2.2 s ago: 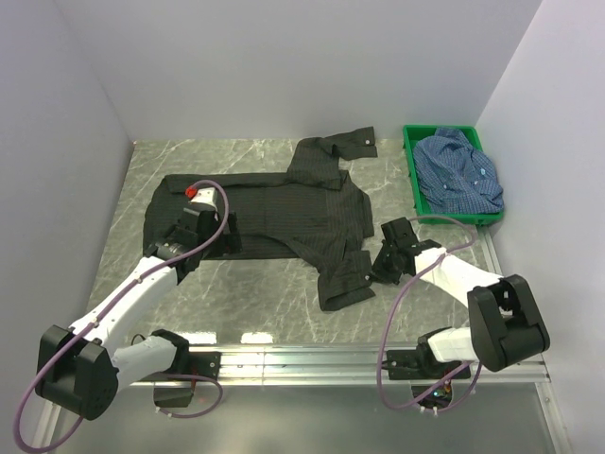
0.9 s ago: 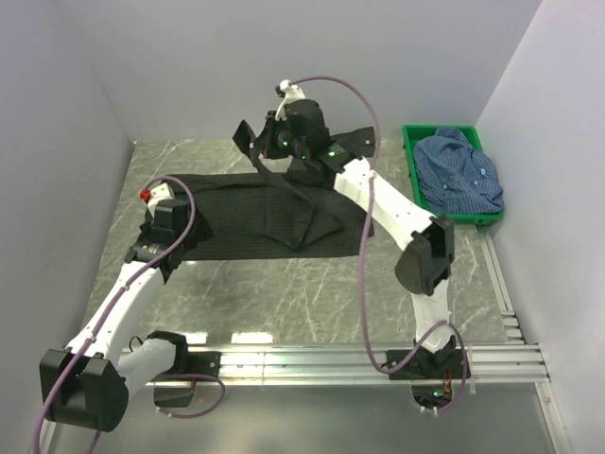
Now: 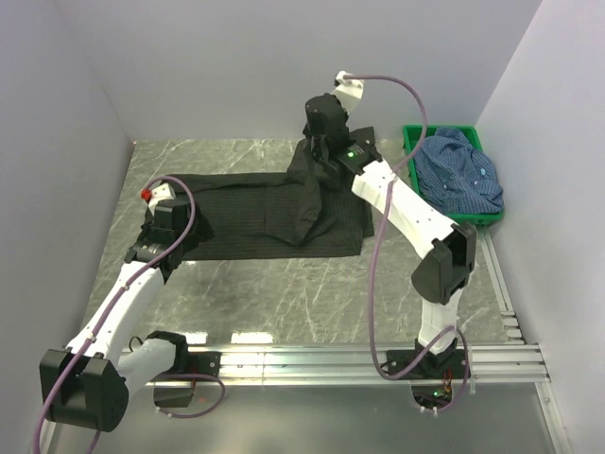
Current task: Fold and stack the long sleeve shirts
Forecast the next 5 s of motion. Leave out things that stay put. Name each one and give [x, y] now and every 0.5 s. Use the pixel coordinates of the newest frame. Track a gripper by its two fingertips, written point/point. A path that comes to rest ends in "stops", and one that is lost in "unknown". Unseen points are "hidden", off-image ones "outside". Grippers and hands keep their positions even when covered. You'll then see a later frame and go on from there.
robot's left gripper: [177, 243]/[206, 228] [183, 241]/[211, 228] [226, 231]/[253, 218] [251, 268]/[272, 255] [261, 277]/[273, 270] [263, 272]/[263, 272] [246, 256]/[246, 256] [217, 175]/[217, 175] [222, 120]/[222, 120] [244, 85]/[244, 85] [271, 85]/[271, 85]
robot's right gripper: [318, 117]/[318, 117] [291, 211]/[291, 211] [312, 223]/[332, 225] [343, 241]/[362, 244] [337, 240]/[354, 243] [339, 242]/[352, 246] [334, 246]/[346, 250] [338, 247]/[348, 252] [341, 249]/[351, 254] [324, 231]/[329, 232] [284, 212]/[286, 213]

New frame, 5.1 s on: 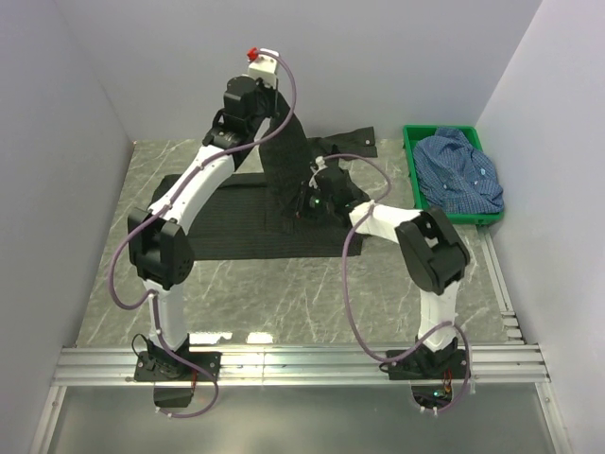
dark pinstriped long sleeve shirt: [270, 199] [270, 199] [269, 201] [268, 205] [267, 207] [267, 207] [267, 207] [267, 207] [267, 207] [263, 210] [260, 215]
robot's left gripper: [273, 89]/[273, 89] [276, 84]/[276, 84] [259, 113]/[259, 113] [239, 163]/[239, 163] [225, 244]/[245, 243] [227, 227]/[250, 211] [241, 206]/[252, 190] [243, 214]/[249, 204] [244, 214]/[244, 213] [242, 215]/[242, 215] [238, 224]/[238, 224]
robot's right gripper: [282, 213]/[285, 213] [282, 212]/[284, 212] [288, 206]/[291, 207] [302, 216]/[305, 217] [321, 230]/[324, 230] [331, 234]/[336, 234] [332, 238]/[342, 237] [333, 243]/[346, 241] [332, 244]/[345, 243] [331, 244]/[344, 243] [333, 246]/[345, 249]

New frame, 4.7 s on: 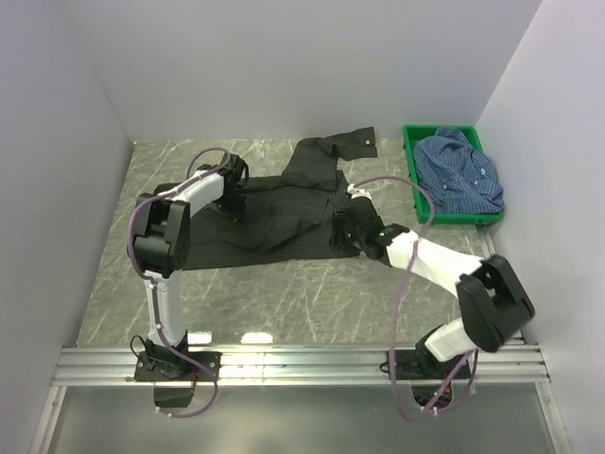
dark pinstriped long sleeve shirt: [262, 212] [259, 217] [255, 232] stops
robot's left gripper: [240, 221]/[240, 221] [237, 227]/[237, 227] [229, 242]/[231, 239] [225, 244]/[236, 227] [231, 242]/[237, 232] [232, 242]/[233, 240] [232, 240]/[232, 240] [237, 218]/[237, 218] [243, 165]/[243, 165] [234, 180]/[234, 180] [209, 243]/[209, 243]
robot's right gripper: [331, 242]/[343, 242] [334, 249]/[345, 252] [345, 285]/[357, 289] [343, 274]/[357, 273] [342, 272]/[356, 271] [341, 271]/[355, 271] [339, 270]/[353, 269] [338, 269]/[352, 269] [340, 264]/[353, 264] [338, 261]/[350, 261] [331, 259]/[343, 259]

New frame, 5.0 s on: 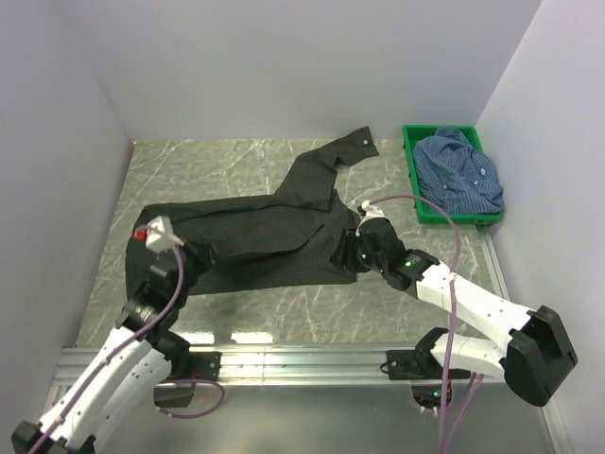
robot's left gripper: [209, 243]/[209, 243] [203, 299]/[211, 282] [202, 310]/[213, 285] [202, 313]/[212, 292] [211, 297]/[211, 296] [203, 255]/[203, 255] [188, 241]/[188, 241] [165, 250]/[165, 250] [159, 258]/[159, 258] [155, 243]/[156, 243] [142, 252]/[165, 238]

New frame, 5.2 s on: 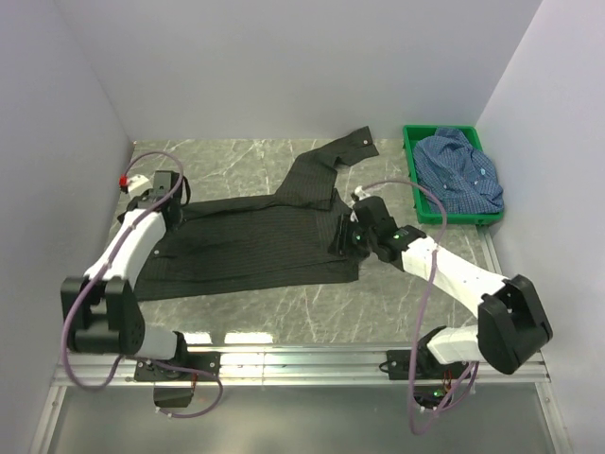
dark pinstriped long sleeve shirt: [258, 236] [258, 236] [265, 239] [276, 245] [281, 248] stops
robot's left gripper: [142, 245]/[166, 229] [167, 270]/[189, 255] [182, 275]/[204, 259] [186, 268]/[208, 248] [172, 232]/[190, 211] [170, 239]/[186, 220] [174, 242]/[188, 224] stops
robot's right gripper: [329, 250]/[339, 251] [304, 254]/[312, 254] [330, 273]/[338, 275] [353, 259]/[363, 261] [352, 194]/[364, 197] [342, 192]/[355, 195] [342, 202]/[354, 206] [339, 202]/[349, 205] [333, 196]/[343, 199] [341, 201]/[343, 202] [343, 203]/[343, 203]

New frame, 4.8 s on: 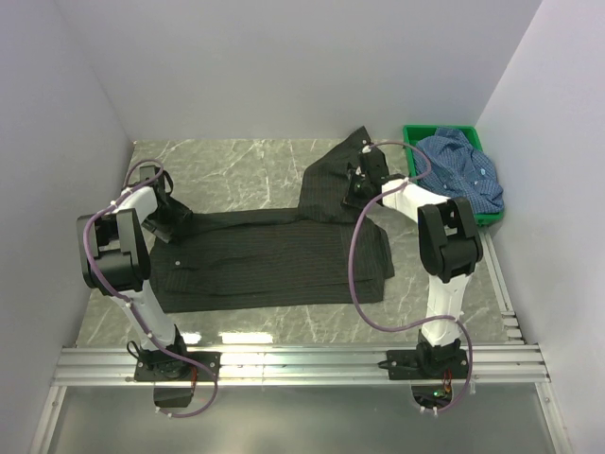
robot's left gripper: [178, 241]/[190, 225] [180, 237]/[186, 229] [177, 223]/[178, 222] [167, 214]/[167, 213] [170, 219]/[170, 219] [170, 233]/[171, 233] [169, 243]/[170, 242] [168, 249]/[172, 244] [163, 226]/[177, 205] [175, 242]/[192, 222] [168, 244]/[189, 221]
robot's right gripper: [343, 204]/[343, 204] [342, 200]/[342, 200] [345, 197]/[345, 197] [355, 181]/[355, 181] [361, 188]/[361, 188] [359, 222]/[359, 222] [360, 239]/[360, 239] [362, 233]/[364, 233] [341, 204]/[349, 206] [356, 180]/[369, 184] [366, 189]/[376, 192]

